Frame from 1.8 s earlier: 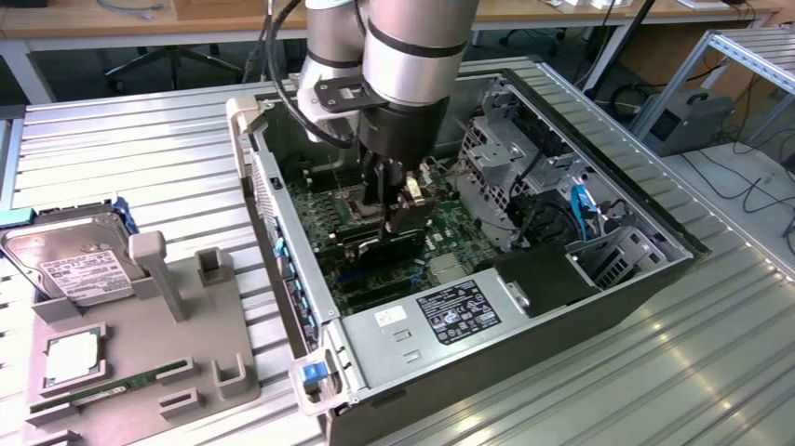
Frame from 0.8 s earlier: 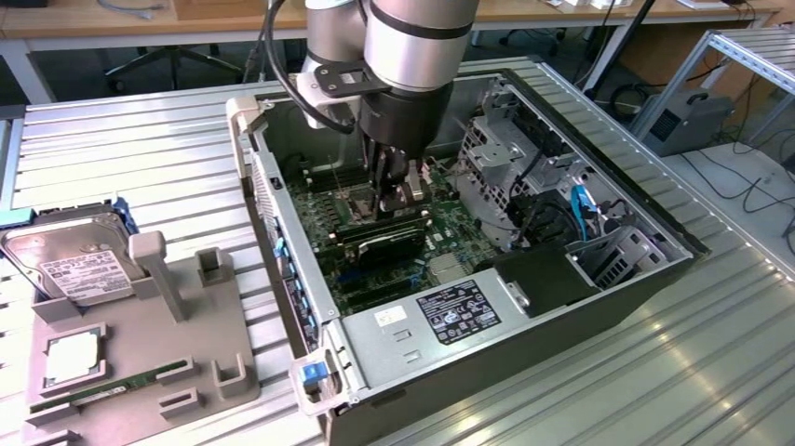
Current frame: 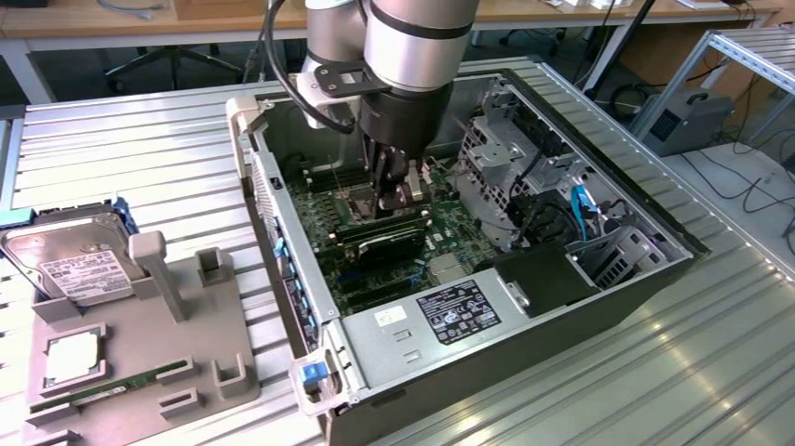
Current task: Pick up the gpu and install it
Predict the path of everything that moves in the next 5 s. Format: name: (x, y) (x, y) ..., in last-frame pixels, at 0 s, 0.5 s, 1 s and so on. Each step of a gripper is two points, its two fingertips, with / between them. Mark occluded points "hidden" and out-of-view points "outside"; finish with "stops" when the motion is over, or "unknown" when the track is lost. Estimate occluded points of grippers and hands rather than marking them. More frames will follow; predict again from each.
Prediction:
robot gripper: (380, 217)/(378, 213) (380, 219)/(377, 216) (379, 222)/(377, 218) (379, 225)/(377, 221) (378, 228)/(376, 224) (378, 230)/(375, 226) (379, 232)/(377, 228) stops

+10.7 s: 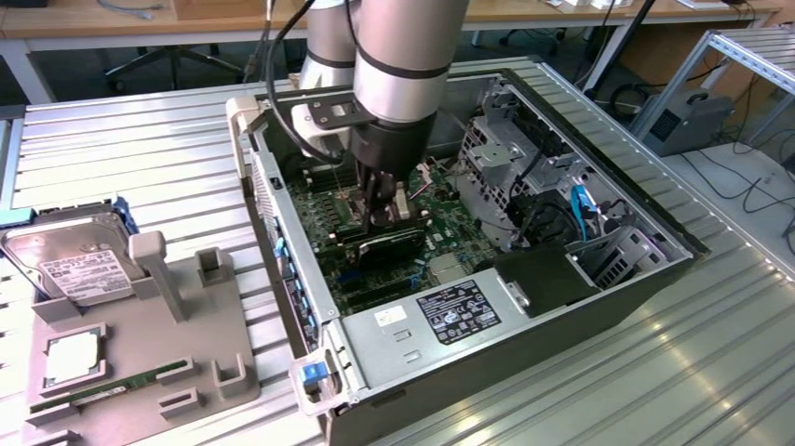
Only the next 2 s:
robot gripper: (370, 232)/(368, 228) (373, 223)/(370, 219) (376, 214)/(373, 211) (379, 206)/(376, 202) (381, 197)/(379, 193)

